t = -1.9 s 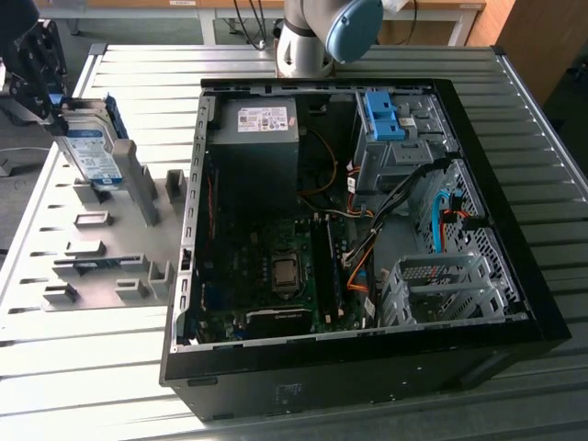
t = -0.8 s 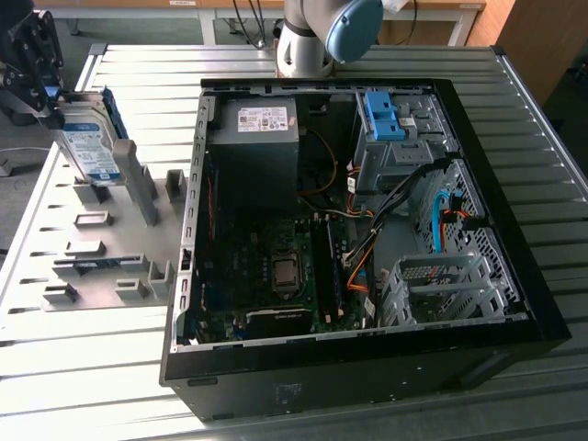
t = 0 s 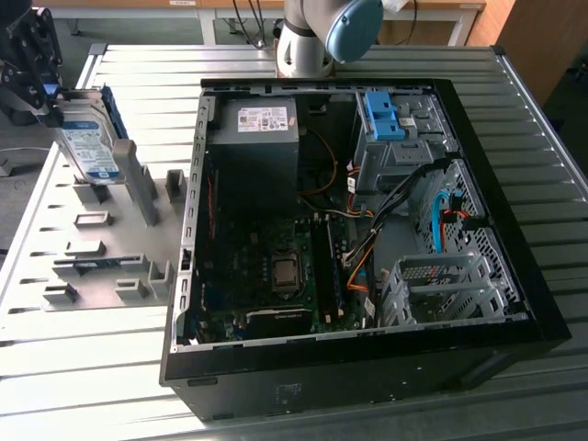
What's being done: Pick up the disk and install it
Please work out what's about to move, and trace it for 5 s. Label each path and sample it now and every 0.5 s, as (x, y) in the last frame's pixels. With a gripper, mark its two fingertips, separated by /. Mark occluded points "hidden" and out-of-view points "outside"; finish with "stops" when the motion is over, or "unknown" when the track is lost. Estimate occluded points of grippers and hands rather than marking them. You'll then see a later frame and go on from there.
hard disk in blue caddy: (91, 135) (90, 133) (88, 131) (86, 127) (84, 125) (83, 123) (83, 121) (82, 120) (81, 119) (80, 117) (79, 114)
robot gripper: (53, 124)/(57, 107) (52, 122)/(56, 105) (50, 119)/(54, 101) (47, 115)/(51, 98) (45, 111)/(49, 94) (44, 109)/(48, 91) (43, 107)/(47, 90) (43, 106)/(46, 89) (42, 105)/(45, 88) (40, 103)/(44, 85) (38, 100)/(42, 82)

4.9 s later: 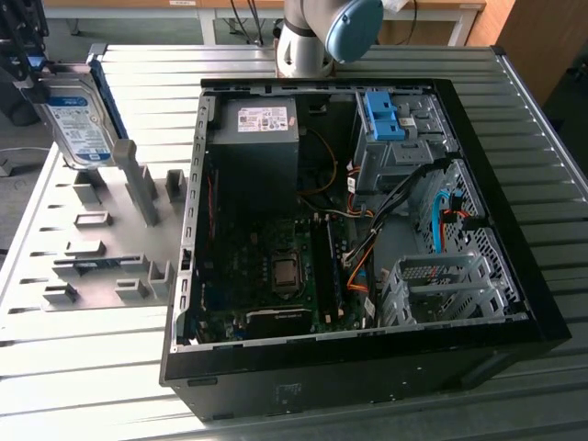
hard disk in blue caddy: (79, 115) (77, 112) (76, 109) (74, 105) (72, 102) (71, 99) (69, 96) (67, 92) (66, 88) (64, 84) (62, 79)
robot gripper: (39, 100)/(42, 83) (36, 97)/(41, 80) (34, 94)/(39, 76) (32, 90)/(36, 72) (29, 85)/(34, 68) (27, 81)/(32, 64) (25, 78)/(30, 61) (23, 74)/(27, 56) (20, 69)/(25, 52) (18, 65)/(22, 48) (15, 60)/(19, 42)

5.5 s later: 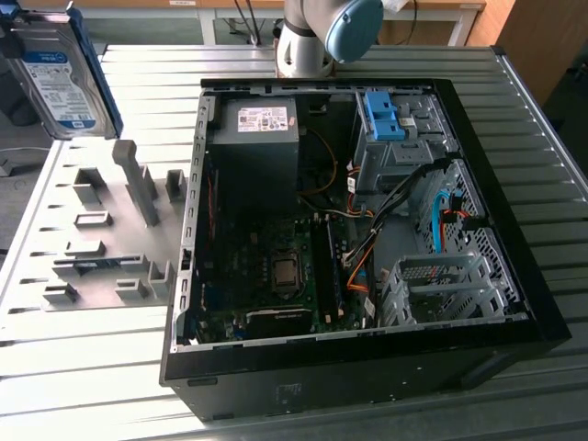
hard disk in blue caddy: (60, 74) (59, 72) (57, 69) (56, 65) (55, 62) (53, 59) (51, 55) (50, 52) (49, 49) (47, 46) (46, 42)
robot gripper: (12, 55)/(17, 38) (10, 52)/(15, 34) (8, 48)/(13, 31) (7, 44)/(11, 27) (5, 40)/(9, 23) (3, 36)/(8, 19) (1, 32)/(6, 15) outside outside outside outside

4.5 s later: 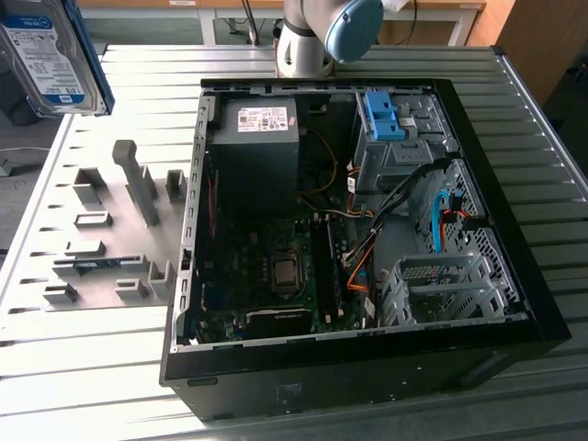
hard disk in blue caddy: (47, 46) (46, 42) (44, 39) (42, 35) (40, 30) (39, 26) (37, 22) (35, 17) (33, 13) (31, 9) (29, 5)

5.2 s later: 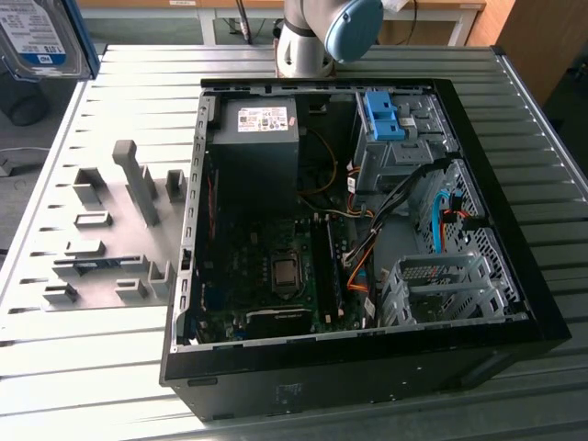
hard disk in blue caddy: (28, 4) (27, 1) (26, 0) (24, 0) (23, 0) (22, 0) (21, 0) (20, 0) (18, 0) (13, 0) (9, 0)

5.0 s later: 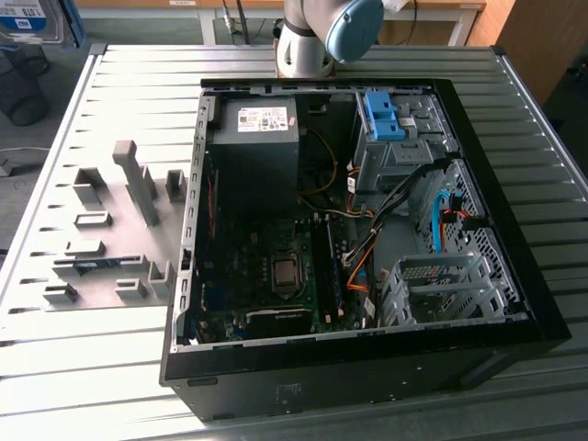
hard disk in blue caddy: (9, 0) (4, 0) (1, 0) (4, 0) (10, 0) (15, 0) (24, 0) (32, 0) (39, 0) (45, 0) (50, 0)

